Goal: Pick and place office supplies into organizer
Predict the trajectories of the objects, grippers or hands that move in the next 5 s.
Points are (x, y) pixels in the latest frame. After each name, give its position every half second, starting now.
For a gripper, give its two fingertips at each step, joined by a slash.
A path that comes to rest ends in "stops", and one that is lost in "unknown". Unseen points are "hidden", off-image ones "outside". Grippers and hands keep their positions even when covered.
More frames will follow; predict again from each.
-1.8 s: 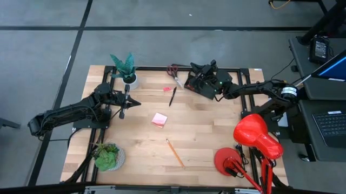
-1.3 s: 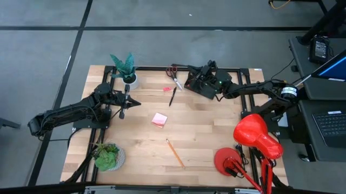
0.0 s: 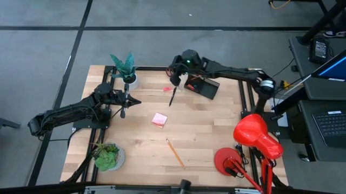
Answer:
robot's right gripper: (168, 68)/(168, 68) (164, 71)/(165, 69) (168, 72)/(170, 70) (169, 70)/(171, 67) (168, 76)/(170, 73) (168, 76)/(170, 73) (173, 67)/(175, 65) (174, 66)/(176, 64) (175, 69)/(177, 66) (174, 75)/(176, 73) (174, 79)/(176, 76)

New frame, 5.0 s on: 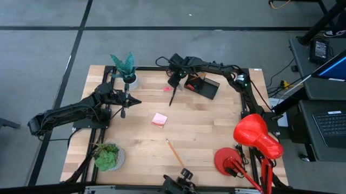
robot's right gripper: (174, 79)/(176, 76) (174, 83)/(176, 81) (174, 83)/(176, 81) (176, 82)/(178, 80) (176, 83)/(178, 80) (176, 84)/(178, 82) (176, 85)/(178, 82) (176, 88)/(177, 85) (176, 88)/(178, 85) stops

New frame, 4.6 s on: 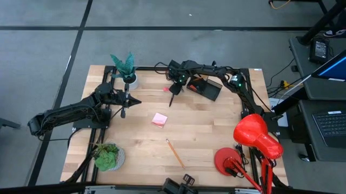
robot's left gripper: (142, 102)/(142, 103) (142, 102)/(142, 103) (142, 102)/(142, 103) (142, 102)/(142, 103) (142, 100)/(142, 101) (143, 98)/(143, 99) (151, 90)/(151, 90) (165, 81)/(165, 81) (164, 75)/(166, 79) (167, 74)/(169, 77) (167, 75)/(169, 78)
robot's right gripper: (177, 89)/(179, 87) (178, 90)/(180, 87) (178, 90)/(180, 87) (173, 97)/(174, 96) (169, 98)/(169, 98) (168, 94)/(168, 94) (172, 93)/(172, 92) (182, 93)/(182, 93) stops

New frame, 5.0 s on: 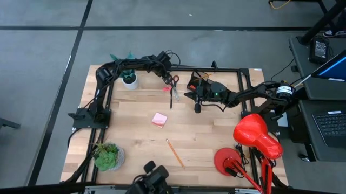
red-handled scissors: (174, 86) (174, 86) (169, 86) (165, 87) (164, 85) (170, 80) (175, 79) (175, 80) (175, 80) (176, 80) (178, 78)
black pen: (171, 99) (171, 99) (169, 99) (160, 99) (154, 99) stops
pink eraser: (167, 89) (167, 89) (163, 89) (158, 89) (155, 88) stops
robot's left gripper: (167, 75)/(169, 78) (166, 76)/(168, 79) (162, 77)/(163, 79) (161, 78)/(161, 78) (165, 75)/(166, 75) (175, 63)/(175, 63) (178, 67)/(178, 67) (179, 69)/(179, 69) (179, 68)/(179, 68) (180, 69)/(180, 70) (180, 70)/(181, 71)
robot's right gripper: (184, 95)/(184, 94) (184, 95)/(184, 94) (184, 95)/(184, 94) (184, 95)/(184, 94) (184, 95)/(184, 95) (183, 94)/(183, 94) (183, 91)/(183, 90) (180, 89)/(181, 86) (181, 85)/(183, 81) (179, 82)/(180, 77) (178, 80)/(178, 79)

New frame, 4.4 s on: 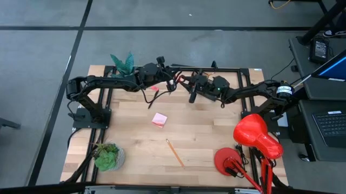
red-handled scissors: (176, 80) (177, 78) (179, 76) (181, 74) (186, 71) (192, 68) (197, 66) (197, 70) (196, 71) stops
robot's left gripper: (180, 69)/(180, 69) (180, 70)/(180, 70) (178, 67)/(179, 70) (167, 64)/(168, 67) (166, 72)/(166, 72) (157, 77)/(157, 77) (155, 79)/(155, 79) stops
robot's right gripper: (180, 82)/(181, 77) (178, 81)/(179, 78) (178, 80)/(179, 79) (181, 76)/(181, 75) (192, 68)/(192, 67) (197, 64)/(198, 63) (194, 65)/(194, 65) (193, 70)/(193, 69) (194, 72)/(196, 70) (193, 73)/(196, 70) (192, 75)/(195, 71)

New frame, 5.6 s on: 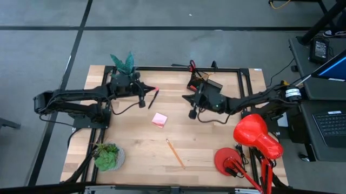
black pen: (154, 99) (154, 99) (154, 99) (154, 99) (154, 99) (154, 99) (154, 99) (152, 99) (151, 99) (150, 97) (149, 93)
robot's left gripper: (155, 89)/(155, 89) (155, 98)/(155, 98) (155, 98)/(155, 98) (156, 98)/(156, 98) (157, 100)/(157, 100) (155, 98)/(155, 98) (154, 97)/(156, 99) (152, 96)/(155, 98) (151, 97)/(154, 99) (151, 99)/(151, 99) (151, 96)/(151, 97)
robot's right gripper: (182, 96)/(182, 95) (188, 101)/(188, 101) stops

